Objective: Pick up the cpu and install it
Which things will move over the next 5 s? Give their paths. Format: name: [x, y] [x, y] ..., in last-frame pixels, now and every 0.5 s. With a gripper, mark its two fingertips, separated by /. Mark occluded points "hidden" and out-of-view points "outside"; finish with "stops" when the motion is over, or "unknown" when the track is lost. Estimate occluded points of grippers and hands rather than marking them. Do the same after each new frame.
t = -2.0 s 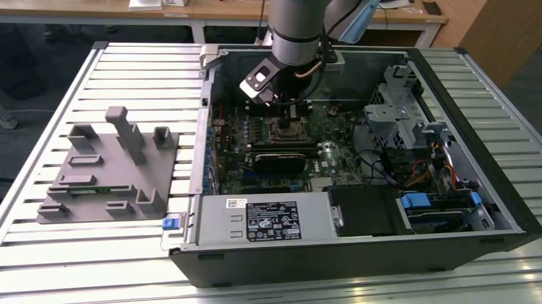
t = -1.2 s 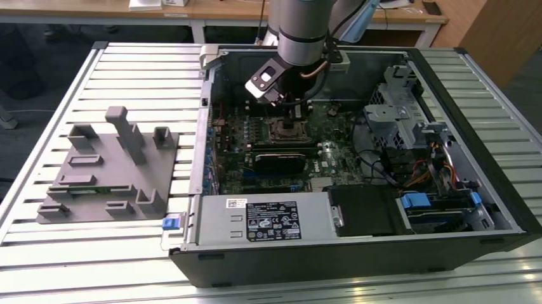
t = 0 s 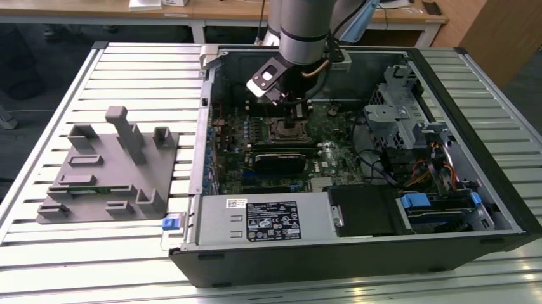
gripper: [290, 129]/[290, 128] [290, 127]/[290, 127] [290, 125]/[290, 125] [291, 123]/[291, 122] [291, 119]/[291, 119] [291, 116]/[291, 115] [292, 112]/[292, 111] stops

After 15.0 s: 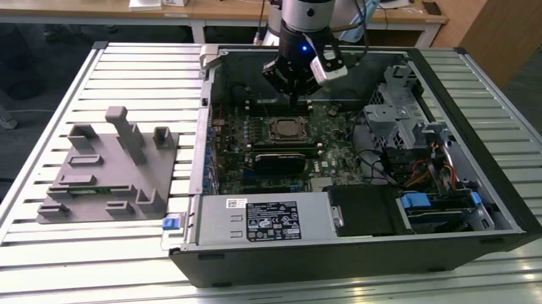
gripper: [292, 110]/[292, 110] [292, 110]/[292, 110] [291, 110]/[291, 110] [284, 111]/[284, 111] [278, 111]/[278, 111] [275, 111]/[275, 111] [272, 112]/[272, 112] [266, 112]/[266, 112] [262, 113]/[262, 113] [260, 111]/[260, 112] [259, 108]/[259, 108]

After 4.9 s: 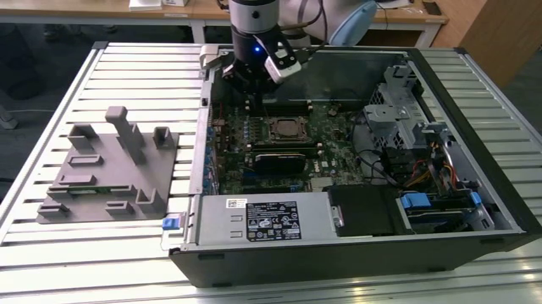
metal CPU socket lever: [266, 110] [266, 110] [266, 110] [266, 110] [266, 110] [269, 109] [275, 109] [284, 111] stops
gripper: [259, 109]/[259, 109] [258, 106]/[257, 106] [256, 106]/[256, 106] [256, 105]/[256, 105] [259, 104]/[258, 104] [266, 104]/[266, 104] [273, 104]/[273, 104] [275, 105]/[274, 105] [279, 106]/[279, 106] [282, 106]/[282, 106] [285, 107]/[285, 107]

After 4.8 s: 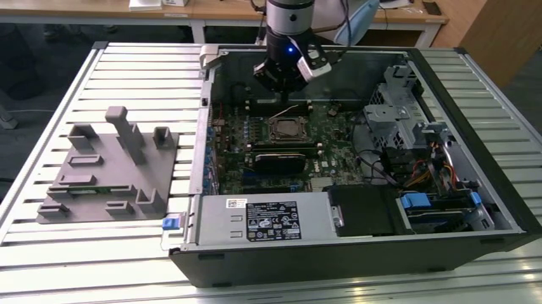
gripper: [284, 106]/[284, 106] [286, 108]/[286, 108] [286, 109]/[286, 109] [288, 109]/[287, 109] [289, 109]/[289, 109] [291, 110]/[291, 110] [293, 111]/[292, 111] [293, 112]/[293, 112] stops

